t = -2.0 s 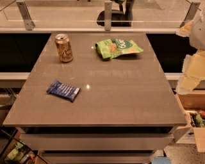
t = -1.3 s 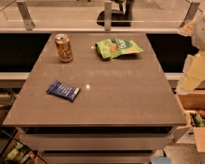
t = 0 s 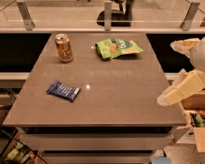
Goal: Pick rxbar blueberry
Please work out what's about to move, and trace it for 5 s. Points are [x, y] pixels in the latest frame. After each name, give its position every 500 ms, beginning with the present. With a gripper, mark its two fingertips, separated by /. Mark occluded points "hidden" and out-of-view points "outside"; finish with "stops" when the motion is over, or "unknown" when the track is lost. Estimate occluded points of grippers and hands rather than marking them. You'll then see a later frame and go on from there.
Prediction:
robot gripper: [160, 101]/[172, 45] [148, 102]/[164, 48] [148, 102]/[164, 48] [142, 105]/[161, 51] [137, 112]/[159, 59] [130, 117]/[155, 66] [123, 118]/[147, 70] [115, 117]/[137, 70] [108, 117]/[127, 70] [101, 117]/[119, 71] [95, 119]/[111, 73]

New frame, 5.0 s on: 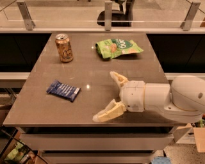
robot gripper: [95, 119]/[111, 73] [89, 120]/[106, 76] [85, 121]/[103, 78] [79, 119]/[97, 76] [74, 119]/[92, 75] [70, 119]/[88, 75] [66, 118]/[84, 76] [60, 116]/[82, 76] [55, 114]/[81, 76] [52, 114]/[80, 76] [52, 109]/[75, 78]

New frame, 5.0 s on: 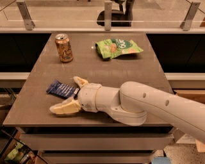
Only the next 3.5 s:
blue RXBAR blueberry bar: [63, 91] [60, 91] [57, 91] [57, 91] [56, 90] [55, 87] [55, 84] [60, 83]
robot gripper: [52, 109]/[75, 78] [55, 100]/[67, 84] [56, 97]/[64, 85] [56, 96]/[63, 85] [55, 94]/[62, 84] [55, 90]/[60, 82] [56, 82]/[57, 81] [58, 68]/[59, 66]

